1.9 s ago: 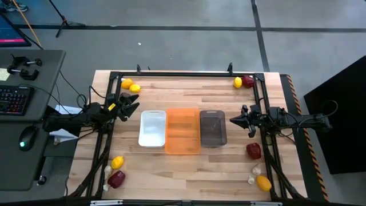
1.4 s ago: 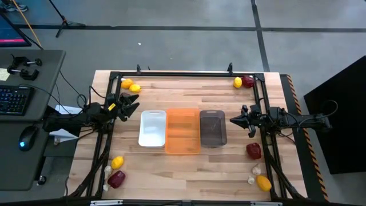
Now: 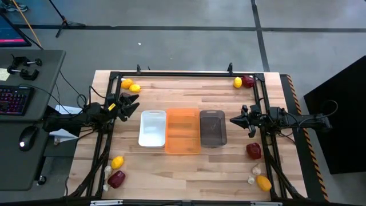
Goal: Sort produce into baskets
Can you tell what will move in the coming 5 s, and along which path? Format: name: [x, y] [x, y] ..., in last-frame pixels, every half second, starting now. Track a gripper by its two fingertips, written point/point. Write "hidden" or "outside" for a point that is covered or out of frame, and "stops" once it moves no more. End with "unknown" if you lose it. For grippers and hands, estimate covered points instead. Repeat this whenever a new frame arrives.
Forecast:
robot's right gripper: [230, 120]/[230, 120] [230, 120]/[230, 120] [230, 120]/[230, 120] [230, 120]/[230, 120] [230, 120]/[230, 120] [230, 120]/[230, 120] [239, 96]/[239, 96] [242, 78]/[242, 78] [234, 71]/[238, 71] [229, 80]/[238, 80] [235, 81]/[244, 81]

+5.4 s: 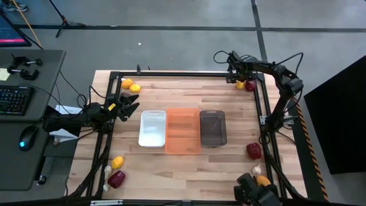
yellow lemon: [240, 84] [238, 85] [229, 101] [219, 117] [213, 125] [212, 129] [210, 140] stops
robot's right gripper: [236, 82]/[245, 81] [233, 86]/[240, 85] [216, 78]/[220, 77] [213, 132]/[215, 129] [209, 124]/[212, 121] [208, 127]/[214, 122] [218, 137]/[223, 133] [239, 166]/[244, 158] [250, 183]/[259, 173] [259, 187]/[269, 176] [260, 189]/[270, 179]

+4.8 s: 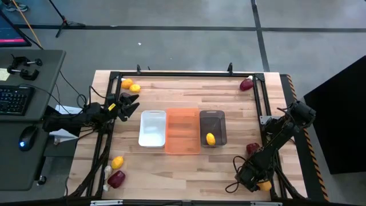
orange mango: [264, 183] hidden hidden hidden hidden hidden [206, 126] stops
robot's left gripper: [138, 96]/[139, 103] [138, 96]/[139, 103] [139, 96]/[139, 103] [138, 96]/[139, 103] [138, 96]/[139, 103] [138, 96]/[139, 103] [137, 94]/[138, 101] [134, 90]/[130, 97] [140, 91]/[149, 98] [131, 84]/[142, 91] [132, 83]/[140, 93]
robot's right gripper: [260, 190]/[270, 179] [261, 188]/[269, 180] [253, 201]/[256, 194] [209, 142]/[213, 134] [211, 129]/[216, 122] [211, 129]/[217, 121] [207, 121]/[217, 110] [216, 106]/[229, 100] [213, 93]/[224, 86] [210, 95]/[218, 86] [202, 91]/[211, 85]

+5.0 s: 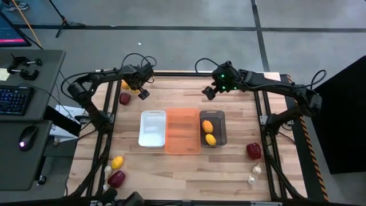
yellow lemon: [135, 88] [135, 88] [134, 89] [138, 86] [163, 79] [199, 108] [203, 125] [206, 135] stops
robot's left gripper: [132, 83]/[140, 93] [133, 83]/[141, 92] [133, 86]/[139, 94] [136, 87]/[139, 90] [163, 78]/[166, 81] [204, 107]/[205, 111] [206, 112]/[208, 118] [198, 111]/[197, 122] [164, 126]/[164, 137] [150, 144]/[152, 150] [126, 148]/[132, 159]
robot's right gripper: [202, 91]/[211, 85] [199, 91]/[208, 85] [198, 94]/[208, 87] [199, 93]/[208, 87] [215, 74]/[225, 69] [220, 72]/[231, 67] [221, 76]/[231, 70] [217, 80]/[225, 76] [211, 89]/[219, 85] [201, 103]/[210, 96] [201, 106]/[209, 98]

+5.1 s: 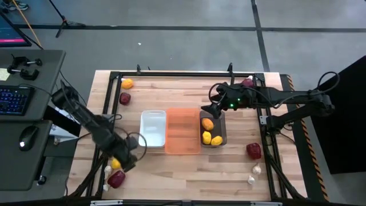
yellow lemon: [117, 163] hidden hidden hidden hidden [167, 124] [201, 124] [212, 127] [216, 131] stops
robot's left gripper: [123, 152]/[129, 163] [115, 158]/[121, 169] [113, 157]/[120, 167] [112, 156]/[119, 166] [117, 164]/[119, 169] [159, 125]/[162, 130] [207, 124]/[209, 129] [212, 123]/[214, 127] [211, 121]/[213, 129] [185, 100]/[187, 109] [172, 99]/[174, 107]
robot's right gripper: [202, 107]/[209, 99] [202, 107]/[209, 98] [202, 106]/[209, 98] [202, 106]/[209, 98] [206, 105]/[210, 97] [220, 105]/[225, 97] [220, 99]/[226, 91] [220, 99]/[226, 91] [219, 99]/[225, 91] [222, 130]/[227, 124] [238, 151]/[247, 145]

